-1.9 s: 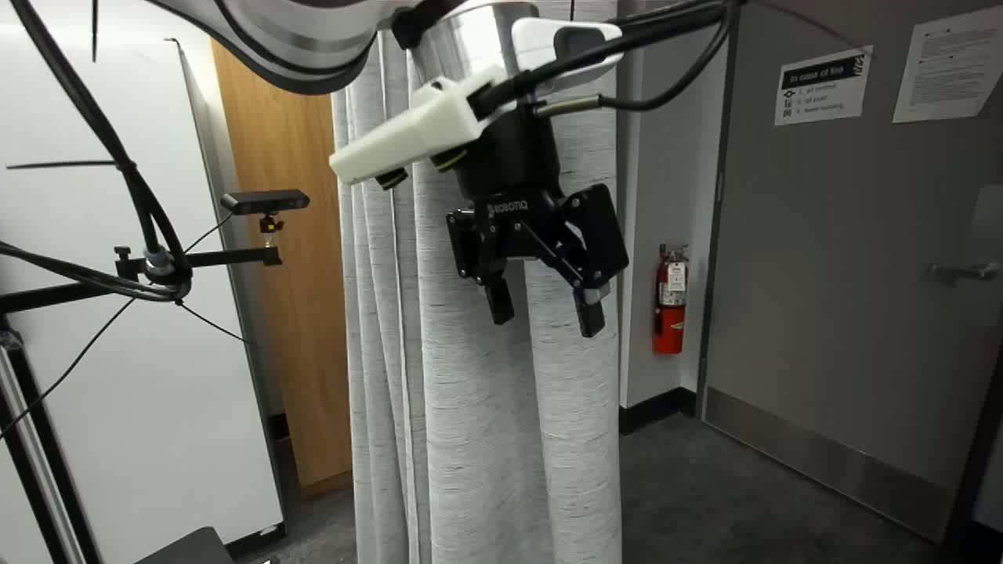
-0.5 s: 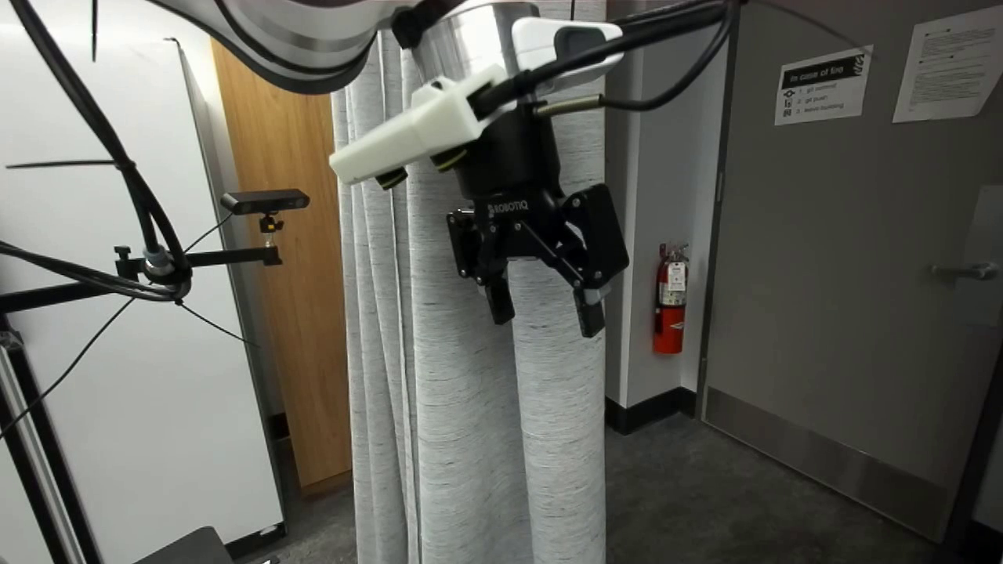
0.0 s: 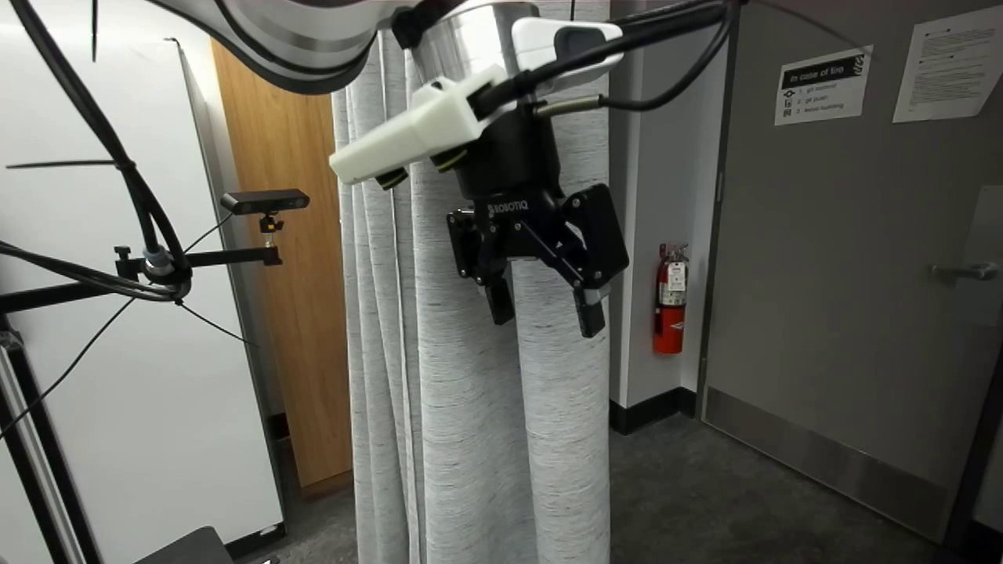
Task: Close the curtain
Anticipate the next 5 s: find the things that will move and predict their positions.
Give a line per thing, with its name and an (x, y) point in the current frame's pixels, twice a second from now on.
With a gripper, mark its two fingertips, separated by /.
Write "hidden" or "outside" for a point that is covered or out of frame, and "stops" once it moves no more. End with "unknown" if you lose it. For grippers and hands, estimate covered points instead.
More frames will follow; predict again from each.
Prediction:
black two-finger gripper: (503, 320)/(592, 332) (503, 320)/(592, 332) (509, 313)/(597, 324) (509, 291)/(596, 301) (496, 256)/(581, 263) (478, 223)/(564, 226) (445, 229)/(533, 227) (458, 214)/(545, 211) (481, 214)/(547, 212) (505, 215)/(549, 214) (530, 217)/(556, 217)

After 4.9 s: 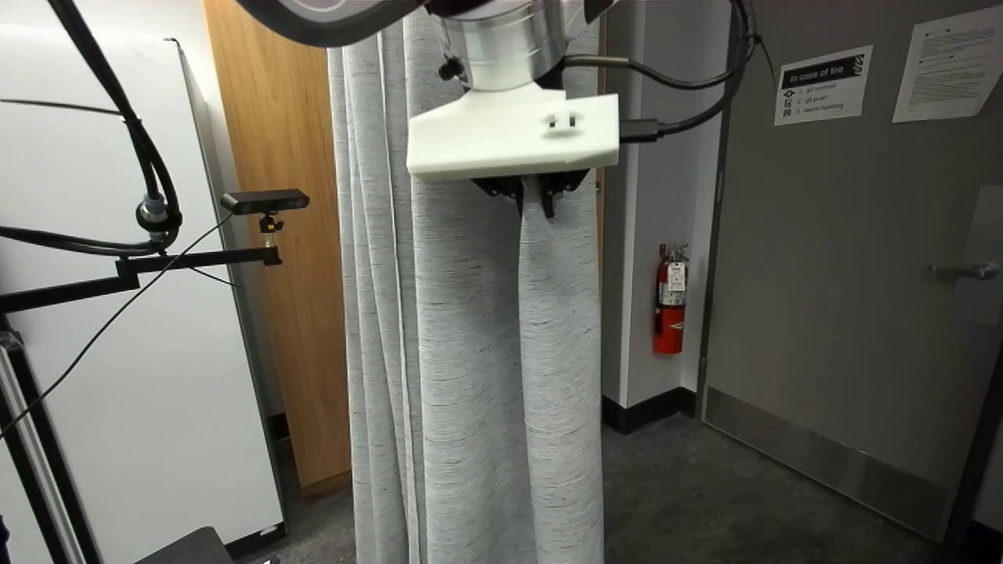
light gray curtain: (473, 282) (480, 282) (486, 282) (513, 282) (553, 280) (603, 279) (649, 279) (672, 280) stops
black two-finger gripper: (522, 216)/(550, 216) (552, 219)/(570, 219) (583, 221)/(591, 221) (667, 216)/(676, 216) (748, 208)/(763, 208) (845, 194)/(867, 192) (920, 180)/(947, 177) outside outside outside outside

